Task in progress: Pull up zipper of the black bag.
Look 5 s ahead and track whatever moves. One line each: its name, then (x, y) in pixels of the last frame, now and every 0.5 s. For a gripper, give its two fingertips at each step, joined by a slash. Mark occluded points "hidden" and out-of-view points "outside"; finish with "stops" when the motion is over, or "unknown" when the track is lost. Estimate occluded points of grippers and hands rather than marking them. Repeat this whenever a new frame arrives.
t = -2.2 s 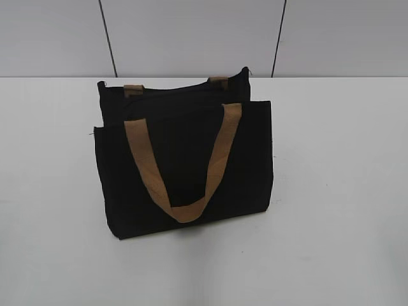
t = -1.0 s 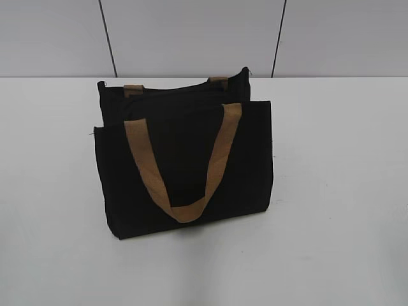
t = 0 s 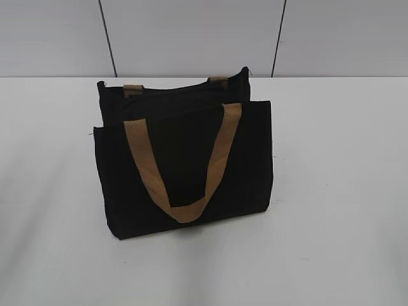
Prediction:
metal zipper pull with ring: hidden hidden hidden hidden hidden hidden (77, 98) (99, 106) (113, 111) (115, 109) (116, 104)
robot's left gripper: outside (26, 124)/(57, 142) (73, 164)/(95, 178) (104, 159)/(122, 177) (122, 162)/(129, 170) (121, 159)/(122, 160) (94, 110)/(95, 110) (77, 89)/(78, 90) (81, 87)/(82, 88) (88, 70)/(88, 71) (86, 58)/(87, 59)

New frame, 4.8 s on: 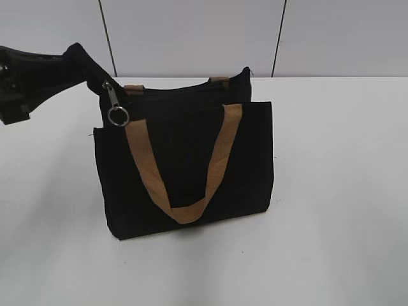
robot's left gripper: (88, 65)/(88, 66) (86, 58)/(87, 58) (85, 58)/(86, 59) (86, 61)/(86, 61) stops
robot's right gripper: outside outside (327, 135)/(352, 115) (167, 144)/(192, 117) (118, 135)/(140, 106) (107, 130)/(130, 102) (111, 130)/(134, 103) (110, 129)/(131, 107) (110, 129)/(130, 107) (101, 119)/(122, 99) (99, 134)/(115, 118)

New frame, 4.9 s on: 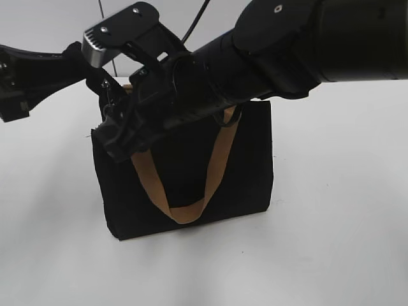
robot's right gripper: (98, 135)/(115, 118) (103, 126)/(115, 115) (109, 120)/(109, 120) (108, 106)/(108, 106) (109, 120)/(109, 119) (106, 120)/(115, 115) (105, 120)/(116, 114) (104, 120)/(116, 114) (103, 117)/(116, 111) (104, 112)/(118, 106) (111, 110)/(111, 110)

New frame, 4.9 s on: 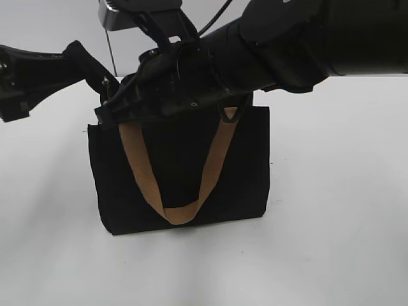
black tote bag with brown handles: (180, 154) (180, 154) (180, 154) (181, 154) (187, 150) stops
metal zipper pull with ring: (109, 99) (114, 96) (121, 92) (138, 88) (164, 84) (171, 85) (185, 84) (205, 81) (225, 78) (245, 75) (245, 80)
robot's left gripper: (87, 63)/(88, 64) (87, 63)/(88, 64) (81, 59)/(82, 60) (74, 60)/(74, 61) (67, 63)/(68, 63) (60, 59)/(61, 60) (57, 61)/(58, 61) stops
robot's right gripper: (111, 109)/(111, 109) (115, 97)/(115, 97) (140, 101)/(140, 101) (153, 90)/(153, 90) (182, 87)/(182, 87) (189, 87)/(189, 87) (203, 84)/(203, 84) (214, 89)/(214, 89) (239, 76)/(239, 76) (266, 70)/(266, 70) (257, 70)/(272, 68)

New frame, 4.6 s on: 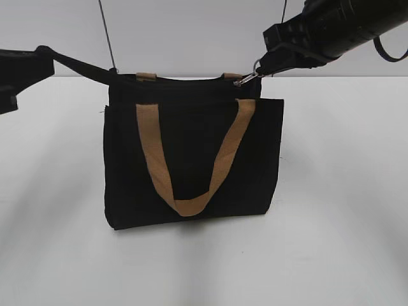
black tote bag with brown handles: (190, 149) (187, 151) (184, 153) stops
metal zipper pull with ring: (251, 74) (243, 82) (235, 90) (228, 96) stops
robot's left gripper: (55, 61)/(56, 62) (56, 60)/(57, 61) (42, 58)/(63, 67) outside outside outside outside outside stops
robot's right gripper: (266, 70)/(266, 70) (250, 71)/(278, 69) (262, 62)/(295, 56) (266, 65)/(300, 59) (333, 122)/(376, 117) (397, 166)/outside outside outside stops

